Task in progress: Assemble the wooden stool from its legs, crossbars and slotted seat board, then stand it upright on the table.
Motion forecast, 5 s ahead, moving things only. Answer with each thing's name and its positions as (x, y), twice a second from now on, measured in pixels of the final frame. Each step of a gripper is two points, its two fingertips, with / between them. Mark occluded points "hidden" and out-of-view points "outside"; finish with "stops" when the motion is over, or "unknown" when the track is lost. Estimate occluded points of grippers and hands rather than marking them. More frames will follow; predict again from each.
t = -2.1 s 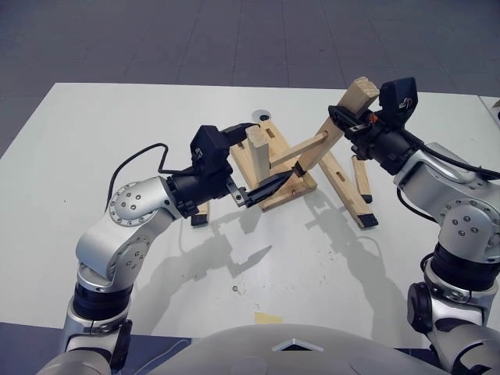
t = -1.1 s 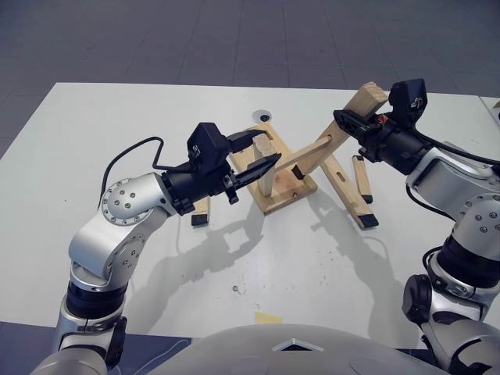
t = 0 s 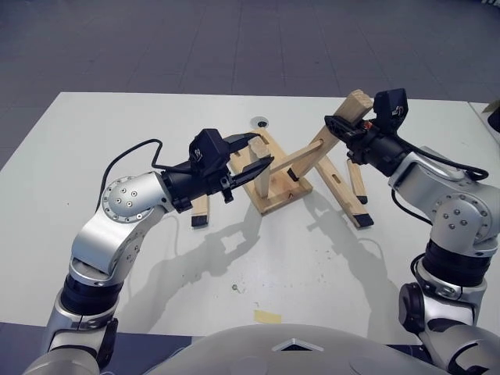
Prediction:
slotted wooden seat board: (266, 170) (265, 168) (264, 166) (262, 163) (261, 161) (259, 160) (260, 159) (261, 159) stops
wooden stool leg: (260, 166) (258, 162) (257, 159) (255, 155) (254, 153) (252, 152) (255, 152) (258, 150) stops
wooden stool leg: (329, 136) (327, 132) (324, 128) (322, 123) (320, 122) (317, 120) (322, 119) (325, 118) stops
short wooden crossbar: (294, 158) (292, 154) (291, 149) (289, 145) (287, 143) (285, 142) (289, 141) (291, 140) stops
left gripper: (260, 135)/(274, 157) (258, 130)/(272, 151) (255, 125)/(270, 145) (253, 120)/(268, 138) (252, 118)/(267, 136) (251, 116)/(266, 135) (252, 115)/(268, 135) (258, 112)/(273, 133) stops
right gripper: (325, 117)/(344, 112) (322, 112)/(341, 108) (319, 107)/(338, 103) (316, 102)/(335, 98) (314, 101)/(333, 96) (312, 99)/(331, 95) (311, 103)/(333, 98) (302, 111)/(335, 103) (308, 89)/(350, 81) (327, 77)/(352, 73) (328, 76)/(351, 72)

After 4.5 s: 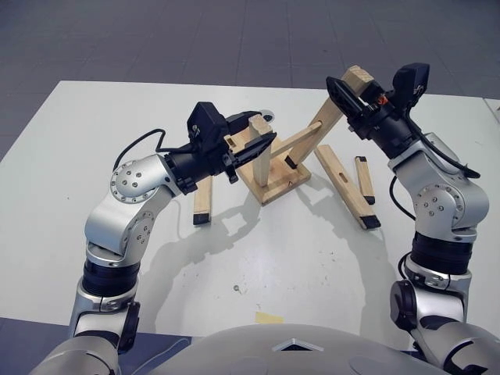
left gripper: (261, 113)/(277, 133) (261, 113)/(277, 133) (261, 113)/(277, 133) (261, 113)/(277, 133) (261, 113)/(277, 133) (261, 113)/(276, 133) (260, 113)/(275, 133) (259, 113)/(274, 134) (266, 116)/(283, 143) (271, 117)/(290, 150) (267, 109)/(290, 148)
right gripper: (327, 77)/(352, 73) (328, 76)/(351, 72) (329, 75)/(350, 71) (331, 73)/(349, 70) (332, 74)/(350, 70) (333, 75)/(352, 71) (330, 78)/(349, 74) (331, 86)/(350, 80) (327, 38)/(351, 35) (323, 10)/(352, 8) (318, 60)/(355, 49)

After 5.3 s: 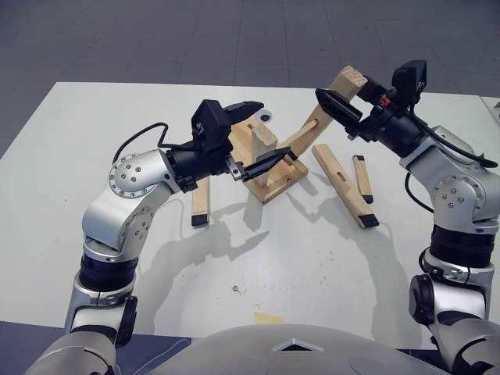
wooden stool leg: (262, 155) (262, 154) (261, 154) (260, 155) (256, 155) (254, 153) (256, 152) (260, 152) (260, 152) (254, 151) (245, 148)
wooden stool leg: (325, 116) (325, 115) (324, 115) (324, 117) (322, 120) (319, 120) (320, 117) (324, 116) (324, 116) (321, 119) (316, 123)
short wooden crossbar: (294, 139) (293, 139) (293, 139) (293, 140) (290, 142) (287, 142) (288, 140) (292, 139) (292, 139) (287, 141) (280, 143)
left gripper: (264, 105)/(291, 148) (267, 109)/(288, 142) (270, 114)/(285, 137) (271, 115)/(284, 136) (268, 116)/(281, 136) (263, 113)/(277, 134) (265, 111)/(279, 134) (265, 90)/(287, 120) (253, 33)/(297, 80) (235, 22)/(284, 62) (214, 28)/(263, 52)
right gripper: (316, 90)/(357, 73) (322, 88)/(352, 77) (328, 87)/(347, 80) (331, 89)/(348, 82) (328, 94)/(345, 88) (324, 95)/(343, 89) (325, 70)/(346, 67) (329, 37)/(352, 37) outside outside (334, 0)/(364, 0)

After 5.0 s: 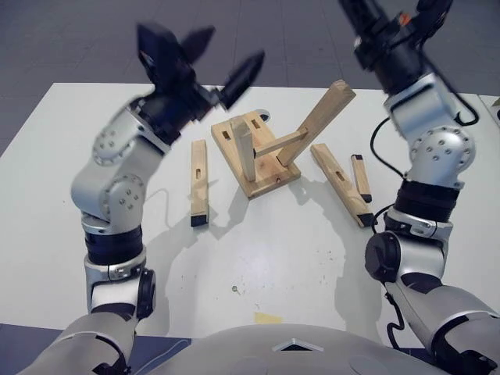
slotted wooden seat board: (255, 153) (255, 153) (253, 149) (248, 141) (280, 140) (296, 140) (312, 141) (310, 143) (289, 160) (280, 166) (280, 166)
wooden stool leg: (245, 148) (238, 145) (227, 139) (212, 126) (312, 123) (356, 122) (383, 112) (384, 110) (341, 97) (306, 87) (307, 87)
wooden stool leg: (316, 123) (310, 122) (301, 121) (289, 120) (335, 92) (355, 81) (356, 73) (348, 72) (282, 83) (240, 94) (241, 94)
short wooden crossbar: (280, 143) (273, 142) (264, 138) (251, 130) (320, 110) (352, 102) (364, 96) (360, 95) (309, 96) (273, 98) (274, 98)
wooden stool leg: (345, 186) (345, 186) (345, 186) (345, 186) (360, 179) (366, 177) stops
short wooden crossbar: (362, 179) (362, 179) (362, 179) (362, 179) (380, 186) (387, 188) stops
left gripper: (214, 28)/(263, 52) (217, 54)/(262, 80) (179, 53)/(223, 69) (81, 14)/(129, 0) (97, 21)/(146, 8) (110, 27)/(159, 16) (113, 36)/(161, 26) (127, 42)/(175, 37) (128, 50)/(175, 46) (107, 52)/(156, 47) (86, 60)/(137, 55)
right gripper: (334, 0)/(364, 0) (315, 12)/(338, 19) (293, 39)/(319, 44) (268, 88)/(312, 80) (342, 25)/(396, 23) (261, 99)/(297, 94) (280, 130)/(314, 124) (267, 165)/(294, 148) (271, 204)/(292, 176) (313, 195)/(337, 178) (355, 165)/(389, 165)

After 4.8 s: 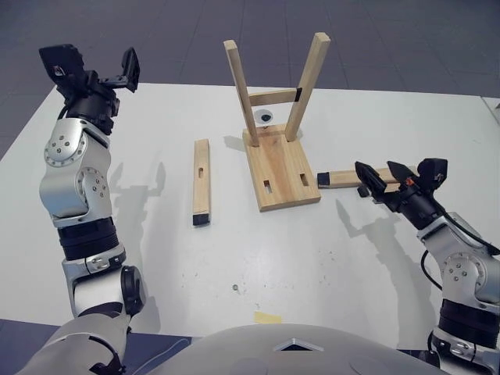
short wooden crossbar: (387, 188) (389, 191) (390, 195) (413, 202) (417, 202) (421, 204) (428, 203) (438, 194) (489, 59) (314, 16) (282, 32)
left gripper: (80, 53)/(131, 48) (96, 70)/(146, 66) (112, 86)/(162, 84) (115, 93)/(164, 91) (118, 97)/(167, 94) (120, 102)/(167, 100) (126, 108)/(173, 106) (124, 105)/(171, 104) (105, 53)/(149, 34) (162, 0)/(215, 0) (209, 0)/(247, 0)
right gripper: (356, 162)/(387, 162) (352, 170)/(390, 170) (348, 178)/(393, 178) (381, 195)/(427, 200) (388, 198)/(430, 208) (397, 199)/(431, 212) (410, 198)/(432, 210) (423, 195)/(438, 203) (474, 67)/(494, 77) (302, 27)/(329, 10) (277, 54)/(301, 37)

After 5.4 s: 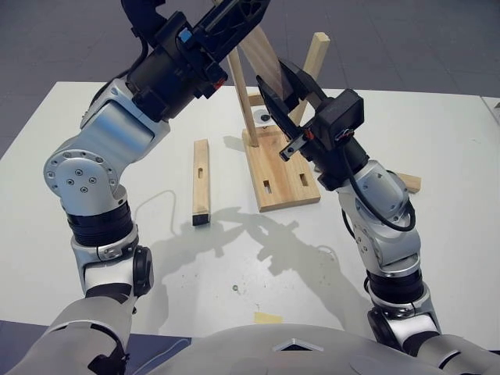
short wooden crossbar: (256, 45) (261, 44) (157, 120) (180, 159) (179, 154) (179, 157) (185, 159) (192, 162) stops
left gripper: (246, 0)/(273, 0) (249, 0)/(266, 0) (129, 79)/(144, 82) (157, 127)/(168, 129) (155, 123)/(166, 124) (159, 128)/(169, 130) (169, 131)/(179, 133) (179, 135)/(188, 136) (170, 110)/(190, 110) (174, 96)/(206, 98) (191, 100)/(230, 107)
right gripper: (257, 76)/(279, 59) (258, 73)/(282, 56) (304, 98)/(348, 80) (297, 107)/(356, 86) (295, 110)/(352, 89) (296, 110)/(353, 89) (297, 108)/(355, 87) (299, 106)/(356, 85) (298, 104)/(357, 83) (297, 108)/(354, 88) (297, 115)/(351, 97)

